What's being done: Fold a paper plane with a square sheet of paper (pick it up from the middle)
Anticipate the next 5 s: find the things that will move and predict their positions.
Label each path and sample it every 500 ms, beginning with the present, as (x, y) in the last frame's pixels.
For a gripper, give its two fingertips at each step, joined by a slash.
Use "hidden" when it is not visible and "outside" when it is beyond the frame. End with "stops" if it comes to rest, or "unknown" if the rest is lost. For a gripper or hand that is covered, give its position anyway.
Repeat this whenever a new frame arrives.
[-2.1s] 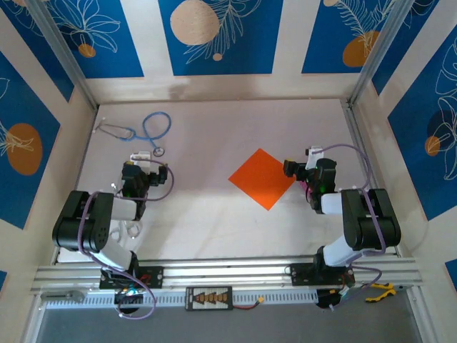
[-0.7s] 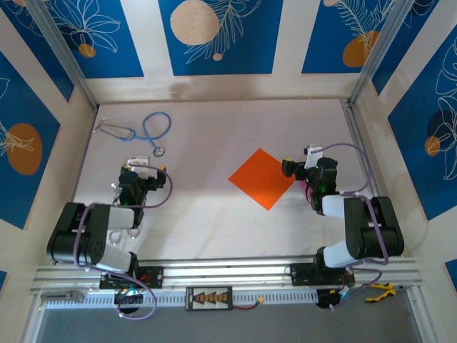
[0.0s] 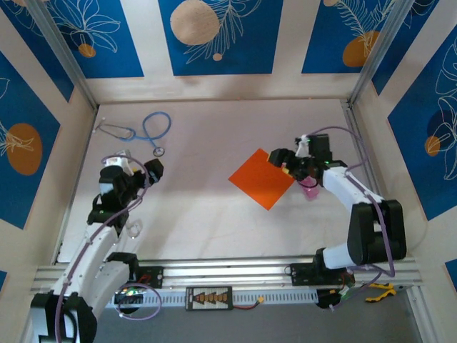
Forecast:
orange square paper sheet: (264, 179) (264, 179) (249, 185) (233, 192) (227, 194) (220, 197) (214, 198) stops
robot's left gripper: (136, 170)/(157, 161) (152, 195)/(167, 183) (153, 204)/(168, 191) (152, 205)/(169, 192) (154, 208)/(171, 197) (143, 209)/(163, 196) (162, 202)/(175, 191) (196, 196)/(216, 195) (200, 199)/(221, 201) stops
robot's right gripper: (270, 160)/(284, 168) (257, 172)/(273, 181) (238, 190)/(256, 192) (217, 207)/(231, 204) (211, 203)/(225, 199) (221, 189)/(236, 191) (218, 190)/(233, 189) (244, 188)/(261, 192) (248, 190)/(265, 194) (246, 192)/(263, 197) (246, 194)/(263, 199)

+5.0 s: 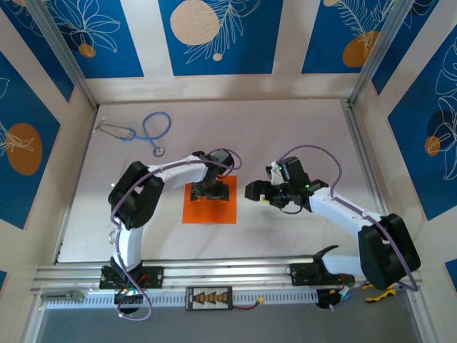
orange square paper sheet: (211, 199) (210, 199) (212, 196) (226, 195) (232, 201) (224, 209) (220, 210) stops
robot's left gripper: (201, 201)/(221, 201) (205, 201)/(218, 201) (206, 199)/(212, 199) (219, 198)/(224, 196) (228, 202)/(233, 200) (213, 212)/(221, 208) (206, 210)/(216, 207) (205, 212)/(215, 209) stops
robot's right gripper: (246, 194)/(263, 199) (247, 196)/(264, 200) (253, 193)/(270, 198) (258, 188)/(274, 198) (253, 186)/(266, 195) (250, 189)/(263, 199) (249, 190)/(262, 200) (248, 192)/(261, 202) stops

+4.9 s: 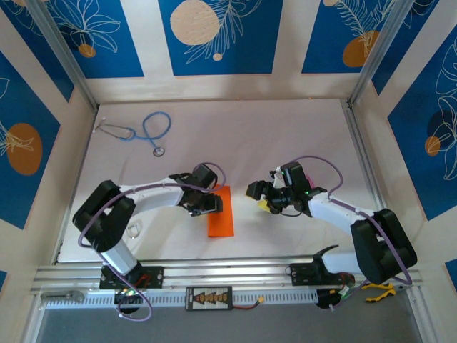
robot's right gripper: (246, 194)/(259, 204) (246, 195)/(259, 204) (246, 194)/(259, 204) (246, 194)/(259, 203) (246, 194)/(259, 203) (246, 194)/(259, 203) (246, 194)/(259, 204) (246, 195)/(259, 204) (245, 197)/(258, 206) (237, 205)/(240, 207) (224, 209)/(224, 209)

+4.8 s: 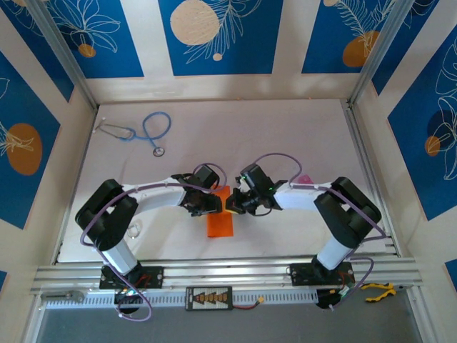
robot's left gripper: (204, 213)/(217, 211) (203, 213)/(216, 212) (204, 213)/(217, 211) (195, 209)/(207, 207) (211, 205)/(214, 204) (223, 205)/(223, 205) (216, 213)/(217, 213) (219, 208)/(219, 208) (214, 219)/(214, 219) (219, 213)/(219, 213) (218, 223)/(218, 223)

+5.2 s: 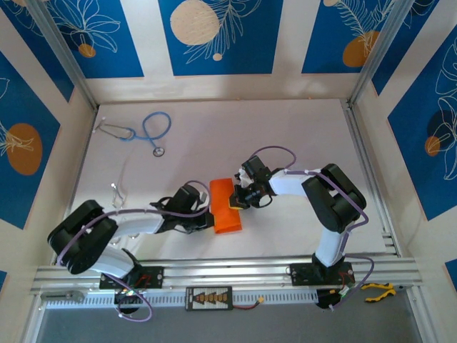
robot's left gripper: (214, 224)/(214, 224) (220, 225)/(220, 225) (212, 232)/(212, 232) (219, 226)/(219, 226) (212, 240)/(213, 240) (212, 211)/(213, 210) (215, 209)/(215, 209) (217, 204)/(218, 204) (215, 201)/(216, 200) (214, 193)/(215, 193) (213, 194)/(214, 193)

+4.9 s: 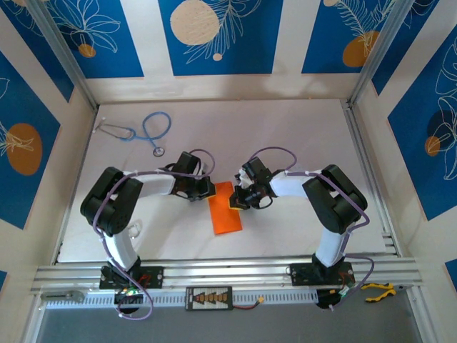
robot's left gripper: (213, 194)/(214, 194) (211, 190)/(212, 189) (205, 183)/(206, 183) (202, 181)/(203, 180) (215, 188)/(217, 187) (214, 192)/(215, 191) (209, 189)/(211, 188) (205, 186)/(207, 185) (201, 190)/(204, 188) (218, 213)/(220, 212) (220, 226)/(223, 225)

